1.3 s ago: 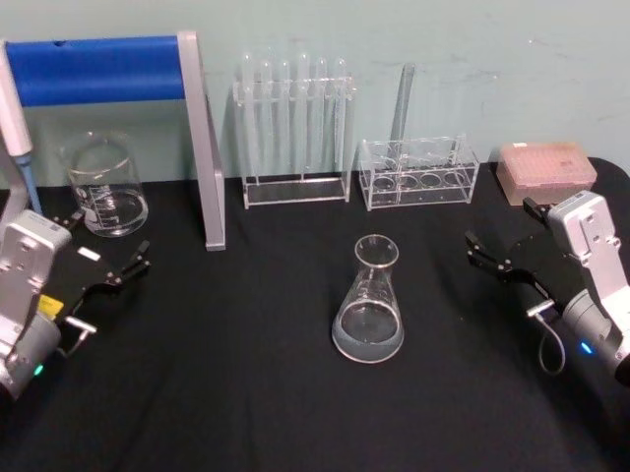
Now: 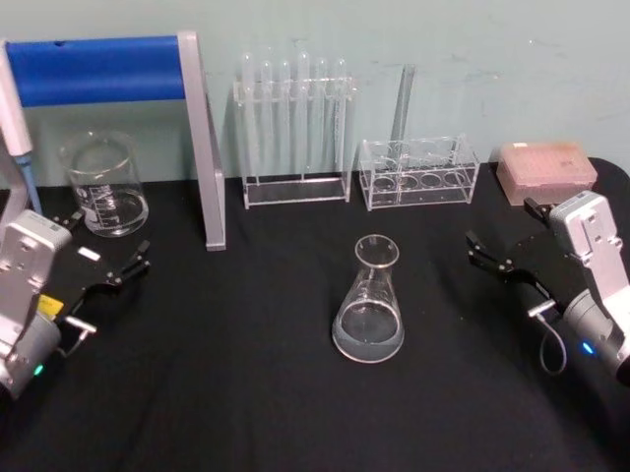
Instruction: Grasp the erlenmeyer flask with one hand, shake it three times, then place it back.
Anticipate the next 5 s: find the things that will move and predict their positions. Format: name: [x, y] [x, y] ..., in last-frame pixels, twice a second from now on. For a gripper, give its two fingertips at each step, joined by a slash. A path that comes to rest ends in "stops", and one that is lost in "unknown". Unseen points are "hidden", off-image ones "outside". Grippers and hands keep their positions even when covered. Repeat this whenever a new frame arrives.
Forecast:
glass erlenmeyer flask: [369, 304] [369, 304] [369, 304] [369, 304] [369, 304] [369, 304] [371, 302] [374, 300] [377, 291] [387, 259] [393, 243]
robot's right gripper: [474, 235]/[529, 203] [461, 249]/[515, 214] [426, 288]/[475, 249] [378, 307]/[423, 265] [352, 285]/[398, 246] [344, 268]/[391, 232] [345, 267]/[390, 233] [354, 259]/[380, 239] [360, 249]/[382, 233] [375, 202]/[399, 186] [380, 190]/[405, 174]

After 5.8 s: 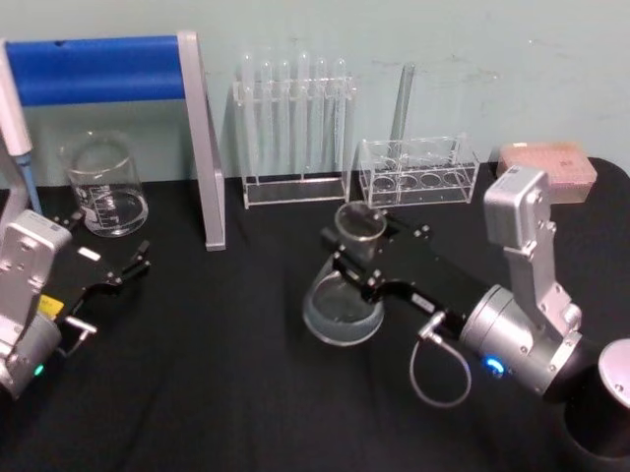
glass erlenmeyer flask: [348, 279] [314, 317] [345, 283] [408, 237] [443, 215] [419, 228] [365, 271] [337, 301] [356, 277] [404, 241] [456, 206]
robot's right gripper: [331, 231]/[354, 211] [292, 273]/[314, 248] [323, 239]/[346, 218] [392, 189]/[417, 173] [431, 168]/[457, 155] [404, 181]/[430, 167] [345, 223]/[369, 204] [312, 259]/[334, 236] [332, 236]/[355, 215] [392, 187]/[416, 172] [445, 158]/[472, 147]

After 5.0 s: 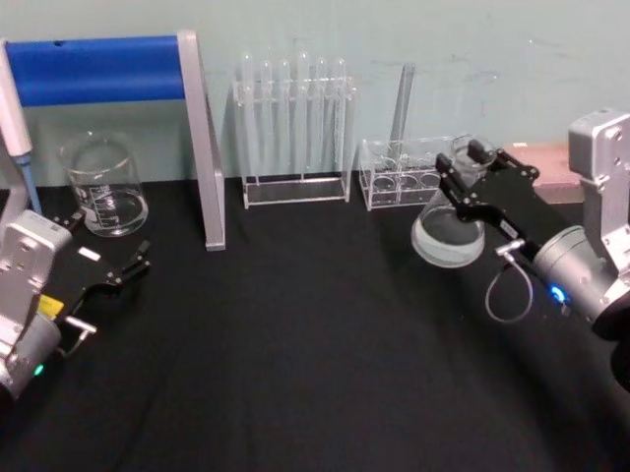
glass erlenmeyer flask: [456, 206] [456, 206] [397, 240] [359, 273] [347, 284] [390, 251] [450, 206] [471, 200] [429, 221] [405, 238] [399, 251]
robot's right gripper: [445, 158]/[472, 147] [447, 157]/[473, 146] [383, 190]/[407, 174] [337, 228]/[360, 208] [320, 246]/[343, 223] [370, 197]/[394, 180] [436, 160]/[462, 147] [461, 151]/[488, 139] [417, 172]/[443, 158] [387, 193]/[411, 177] [384, 200]/[408, 184]

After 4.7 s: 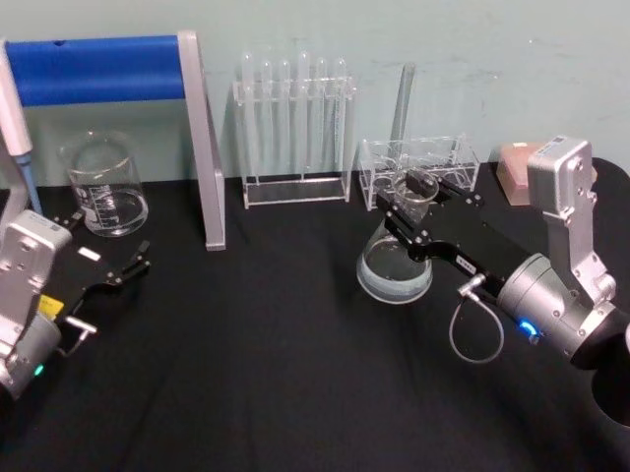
glass erlenmeyer flask: [401, 242] [399, 257] [395, 277] [391, 295] [388, 302] [386, 307] stops
robot's right gripper: [385, 194]/[410, 178] [382, 210]/[406, 194] [375, 238]/[398, 221] [373, 250]/[396, 234] [370, 257]/[393, 241] [368, 263]/[390, 247] [368, 262]/[390, 246] [357, 270]/[402, 238] [356, 273]/[405, 237] [383, 300]/[429, 260] [439, 307]/[487, 269]

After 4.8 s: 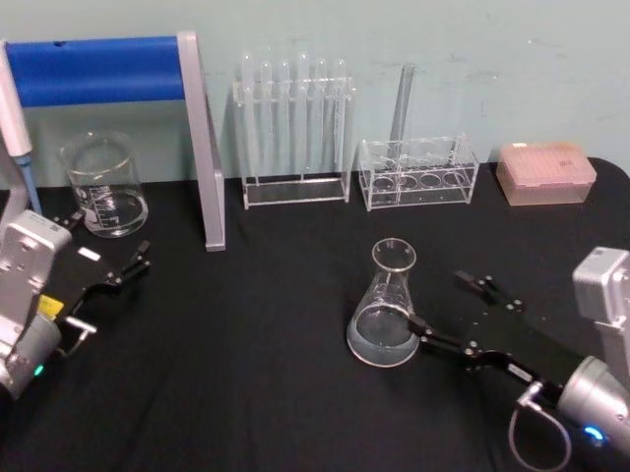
robot's right gripper: [415, 318]/[461, 277] [470, 265]/[524, 234] [468, 222]/[525, 192] stops

